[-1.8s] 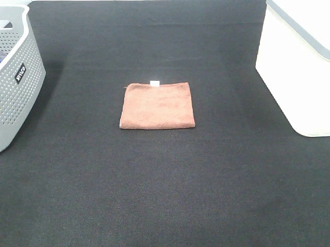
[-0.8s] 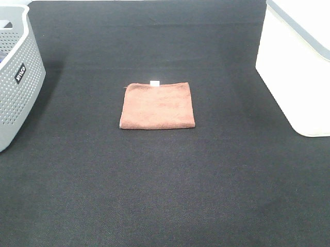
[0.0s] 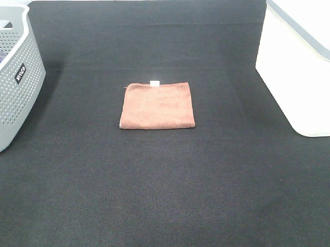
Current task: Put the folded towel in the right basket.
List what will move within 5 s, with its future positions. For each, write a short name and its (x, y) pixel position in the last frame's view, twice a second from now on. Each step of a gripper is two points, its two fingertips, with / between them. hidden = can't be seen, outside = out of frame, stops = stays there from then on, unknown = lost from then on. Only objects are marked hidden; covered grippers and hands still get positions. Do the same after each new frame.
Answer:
black robot gripper: outside outside outside outside outside outside (244, 33)/(241, 55) (223, 55)/(230, 71) (187, 90)/(210, 97) (180, 99)/(202, 105) (181, 102)/(201, 108)

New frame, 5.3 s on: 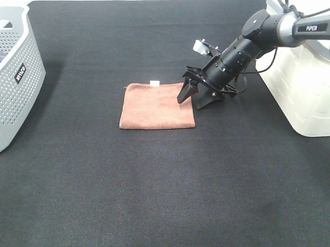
folded orange towel: (157, 107) (157, 107) (157, 107) (161, 101) (180, 79) (226, 35) (289, 12) (316, 21) hidden hidden hidden
black robot gripper: (179, 103)/(198, 109) (178, 105)/(191, 108) (180, 107)/(184, 108) (182, 96)/(184, 95) (191, 57)/(193, 56) (201, 20)/(203, 20) outside outside outside outside outside

